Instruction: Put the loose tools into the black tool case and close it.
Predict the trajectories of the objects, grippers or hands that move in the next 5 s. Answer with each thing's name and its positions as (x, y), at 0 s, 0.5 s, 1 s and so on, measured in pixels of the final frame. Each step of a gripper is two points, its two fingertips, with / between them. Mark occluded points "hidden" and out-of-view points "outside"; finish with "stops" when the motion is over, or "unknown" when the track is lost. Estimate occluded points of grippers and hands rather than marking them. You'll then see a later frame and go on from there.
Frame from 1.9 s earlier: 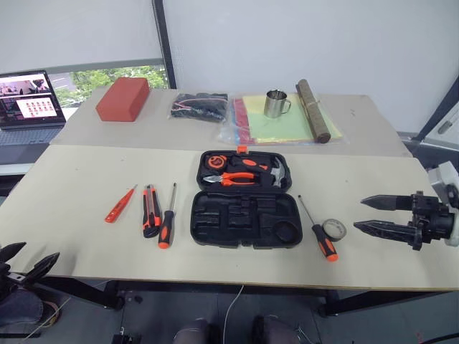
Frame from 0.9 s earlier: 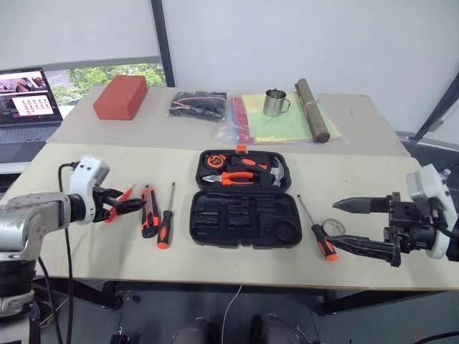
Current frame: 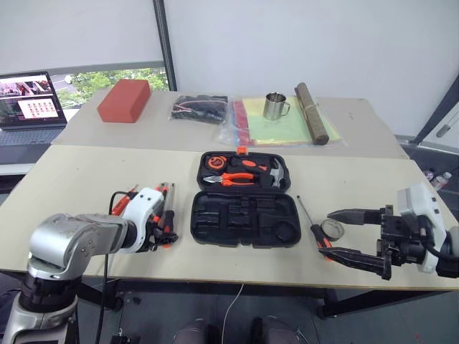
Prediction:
black and orange screwdriver: (168, 220) (185, 190) (222, 181) (236, 195) (242, 199) (244, 200) (243, 200) (238, 199) (235, 199) stops
black and orange screwdriver: (321, 233) (321, 233) (321, 233) (321, 233) (321, 233) (321, 233) (321, 233) (321, 233) (321, 233) (287, 201) (261, 204)
orange voltage tester pen: (124, 202) (124, 202) (124, 202) hidden hidden (129, 200) (128, 201) (125, 202) (121, 205) (117, 207) (116, 208)
left gripper: (162, 234)/(177, 237) (176, 197)/(186, 205) (201, 183)/(202, 193) (217, 191)/(215, 202) (228, 194)/(225, 202) (237, 195)/(235, 199) (239, 193)/(235, 203) (230, 188)/(224, 215) (225, 188)/(218, 220) (205, 198)/(198, 230) (196, 194)/(193, 226)
right gripper: (327, 216)/(318, 250) (330, 212)/(320, 245) (331, 206)/(318, 238) (330, 208)/(314, 238) (330, 208)/(314, 237) (332, 205)/(314, 234) (335, 217)/(313, 239) (343, 247)/(315, 255) (336, 246)/(318, 248) (303, 205)/(297, 215) (278, 199)/(277, 212)

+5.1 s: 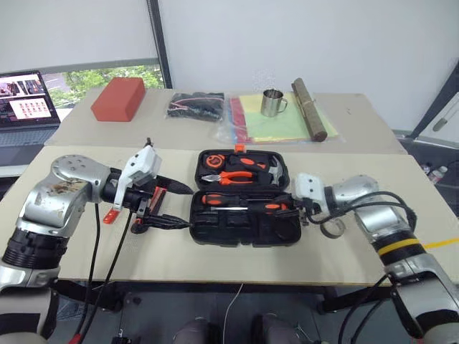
orange voltage tester pen: (116, 208) (116, 208) (116, 208) hidden (127, 200) (153, 202) (186, 205) (219, 208) (225, 211) stops
left gripper: (194, 193)/(192, 225) (196, 191)/(194, 222) (199, 189)/(197, 220) (146, 194)/(162, 216) (79, 216)/(106, 228) (124, 207)/(142, 217) (169, 204)/(177, 214) (214, 202)/(213, 211) (223, 207)/(221, 214) (224, 204)/(222, 209) (228, 205)/(226, 208)
right gripper: (273, 200)/(273, 214) (264, 188)/(264, 211) (246, 204)/(246, 209) (246, 176)/(243, 187) (242, 197)/(238, 228) (253, 201)/(246, 231) (267, 205)/(255, 235) (280, 209)/(265, 239) (288, 206)/(271, 234) (287, 211)/(270, 238) (285, 209)/(268, 236)

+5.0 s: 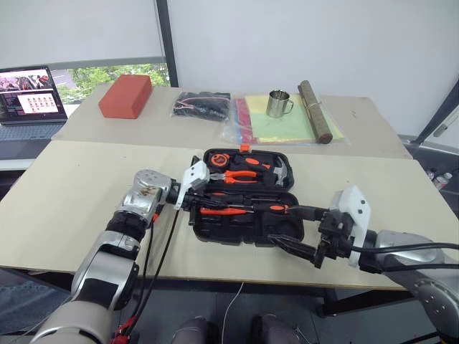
orange and black utility knife: (153, 206) hidden hidden hidden (152, 206) (186, 213) (228, 223) (236, 227) (235, 228) (238, 230) (239, 230)
left gripper: (228, 205)/(226, 208) (235, 209)/(232, 211) (207, 209)/(212, 214) (172, 208)/(186, 216) (138, 208)/(160, 218) (174, 211)/(185, 223) (215, 215)/(216, 232) (228, 213)/(224, 241) (230, 216)/(228, 225) (235, 219)/(233, 222) (235, 210)/(233, 216)
right gripper: (285, 209)/(268, 236) (284, 211)/(267, 236) (275, 207)/(261, 234) (265, 203)/(254, 232) (255, 199)/(247, 229) (265, 208)/(254, 239) (276, 219)/(264, 251) (282, 219)/(268, 249) (281, 219)/(267, 248) (281, 220)/(266, 249) (294, 223)/(278, 251)

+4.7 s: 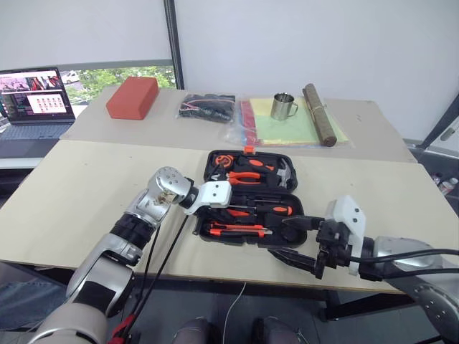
black tool case: (246, 201) (246, 201) (246, 201) (246, 201) (246, 201) (246, 201) (246, 201) (246, 201) (245, 211) (243, 228) (242, 234)
black and orange screwdriver: (237, 199) (237, 199) (237, 199) (237, 199) (237, 199) (237, 199) (237, 199) (237, 199) (235, 209) (232, 226) (231, 233)
black and orange screwdriver: (258, 208) (258, 208) (258, 208) (258, 208) (258, 208) (258, 208) (258, 208) (258, 208) (257, 219) (255, 237) (255, 244)
orange voltage tester pen: (227, 212) (227, 212) (227, 212) (227, 212) (227, 212) (227, 212) (227, 212) (227, 212) (224, 224) (218, 243) (216, 251)
orange and black utility knife: (239, 230) (239, 230) (239, 230) (239, 230) (239, 230) (239, 230) (239, 230) (239, 230) (235, 243) (230, 264) (227, 273)
roll of tape: hidden hidden hidden (341, 232) (335, 229) (329, 219) (311, 224) (293, 229) (289, 243) (288, 265) (288, 274)
left gripper: (236, 219)/(234, 222) (235, 204)/(232, 212) (233, 189)/(230, 202) (233, 179)/(229, 199) (237, 188)/(230, 219) (233, 192)/(225, 224) (208, 192)/(205, 214) (182, 191)/(184, 204) (175, 212)/(176, 217) (181, 236)/(180, 242) (186, 224)/(186, 229)
right gripper: (282, 221)/(268, 249) (301, 225)/(285, 253) (321, 229)/(302, 256) (337, 232)/(316, 256) (337, 228)/(317, 243) (326, 218)/(313, 222) (328, 209)/(320, 212) (330, 200)/(326, 203) (322, 214)/(321, 217) (309, 240)/(308, 245) (307, 226)/(299, 232)

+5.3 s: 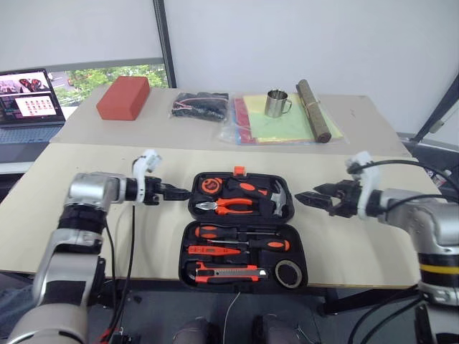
black tool case: (242, 234) (242, 234) (245, 212) (248, 184) (242, 213) (254, 214) (266, 212) (270, 213) stops
black and orange screwdriver: (231, 233) (231, 233) (233, 216) (235, 196) hidden hidden hidden hidden hidden hidden hidden
black and orange screwdriver: (255, 244) (255, 244) (256, 227) (257, 206) hidden hidden hidden hidden hidden hidden hidden
orange voltage tester pen: (216, 251) (216, 251) (219, 232) (222, 209) hidden hidden hidden hidden hidden hidden hidden
orange and black utility knife: (227, 273) (227, 273) (229, 252) (232, 226) hidden hidden hidden hidden hidden hidden hidden
roll of tape: (288, 274) (288, 274) (286, 254) (284, 229) hidden hidden hidden hidden hidden hidden hidden
left gripper: (189, 191)/(192, 196) (196, 189)/(196, 193) (197, 172)/(197, 177) (200, 151)/(199, 156) (158, 195)/(167, 204) (189, 170)/(189, 173) (212, 201)/(211, 205) (235, 183)/(235, 186) (260, 207)/(258, 209) (263, 208)/(262, 210) (272, 209)/(271, 212)
right gripper: (313, 188)/(294, 196) (285, 193)/(283, 199) (295, 179)/(293, 184) (303, 162)/(302, 166) (326, 202)/(313, 212) (288, 259)/(286, 262) (296, 232)/(295, 235) (310, 225)/(308, 228) (301, 230)/(299, 232) (308, 239)/(306, 242) (298, 237)/(297, 240)

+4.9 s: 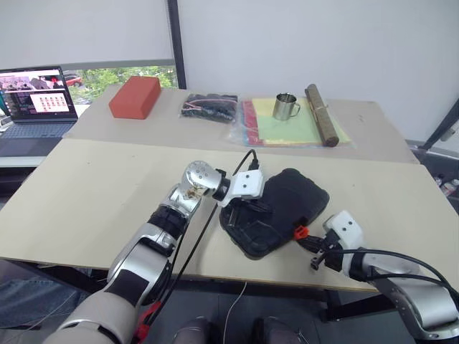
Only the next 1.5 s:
black tool case: (274, 214) (268, 210) (263, 208) (260, 208)
left gripper: (273, 209)/(271, 212) (272, 209)/(271, 212) (265, 205)/(264, 210) (237, 188)/(234, 204)
right gripper: (298, 239)/(297, 242) (297, 230)/(296, 233) (299, 224)/(296, 228) (318, 221)/(308, 234)

